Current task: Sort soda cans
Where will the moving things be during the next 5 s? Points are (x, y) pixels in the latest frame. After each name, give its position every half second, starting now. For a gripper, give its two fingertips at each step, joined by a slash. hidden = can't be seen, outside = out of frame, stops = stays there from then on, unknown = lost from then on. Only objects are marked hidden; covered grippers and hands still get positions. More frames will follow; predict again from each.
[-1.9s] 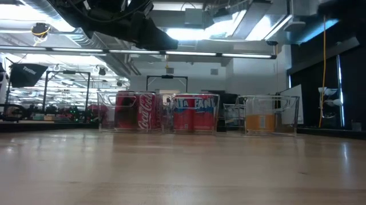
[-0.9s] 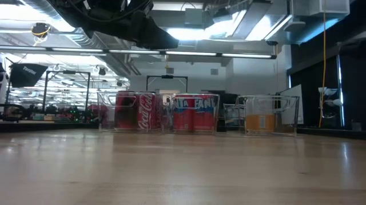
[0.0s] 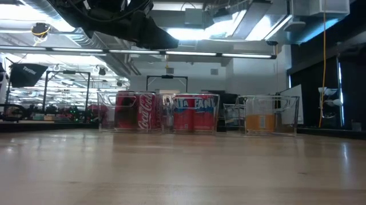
white and coral soda can: hidden hidden hidden (273, 57) (244, 69) (238, 89) (236, 107) (235, 113) stops
robot's right gripper: outside outside outside/(342, 61) (286, 49)/(265, 37) (251, 60)/(235, 50) (249, 78)/(232, 75) (245, 95)/(229, 91) (245, 99)/(225, 95) (248, 90)/(227, 87) (246, 61)/(224, 47) (261, 81)/(233, 53)

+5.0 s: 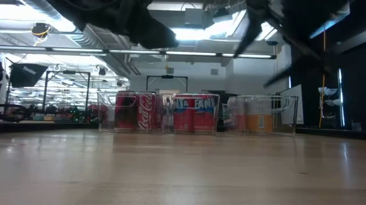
robot's left gripper: (178, 44)/(176, 37) (136, 47)/(133, 30) (1, 40)/(2, 18) outside outside outside outside outside outside outside (103, 36)/(105, 19)
robot's right gripper: (261, 81)/(233, 53) (268, 117)/(247, 80) (267, 117)/(250, 81) (268, 117)/(249, 80) (269, 117)/(249, 80) (269, 116)/(249, 79) (269, 116)/(249, 79) (269, 116)/(249, 79) (269, 116)/(249, 79) (274, 119)/(250, 80) (282, 122)/(253, 83)

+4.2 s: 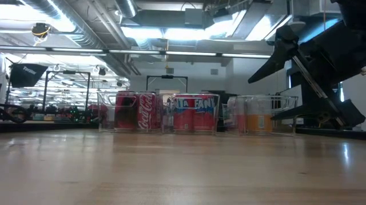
white and coral soda can: hidden hidden hidden (208, 47) (228, 70) (231, 87) (230, 97) (230, 105) (230, 114) stops
clear plastic bin: (262, 116) (262, 116) (262, 116) (262, 116) (262, 116) (262, 116) (258, 115) (254, 115) (250, 115) stops
robot's left gripper: outside outside (143, 34)/(149, 19) (200, 40)/(209, 33) (224, 58)/(234, 56) (220, 79)/(229, 77) (224, 96)/(232, 95) (223, 99)/(232, 100) (223, 93)/(233, 93) (221, 66)/(228, 63) (195, 68)/(198, 63)
robot's right gripper: (269, 116)/(249, 79) (280, 122)/(253, 82) (284, 121)/(254, 84) (294, 116)/(265, 75) (286, 113)/(262, 75) (287, 134)/(262, 94) (287, 136)/(262, 96) (287, 136)/(262, 97) (285, 136)/(262, 96) (286, 137)/(262, 97) (289, 132)/(261, 92)

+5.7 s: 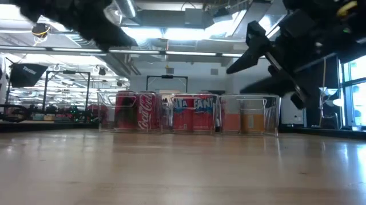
robot's left gripper: (133, 43)/(131, 39) (116, 41)/(116, 40) (103, 51)/(103, 51) (95, 51)/(94, 51) stops
robot's right gripper: (239, 91)/(226, 70) (259, 57)/(258, 55) (282, 54)/(282, 54) (292, 49)/(292, 49) stops

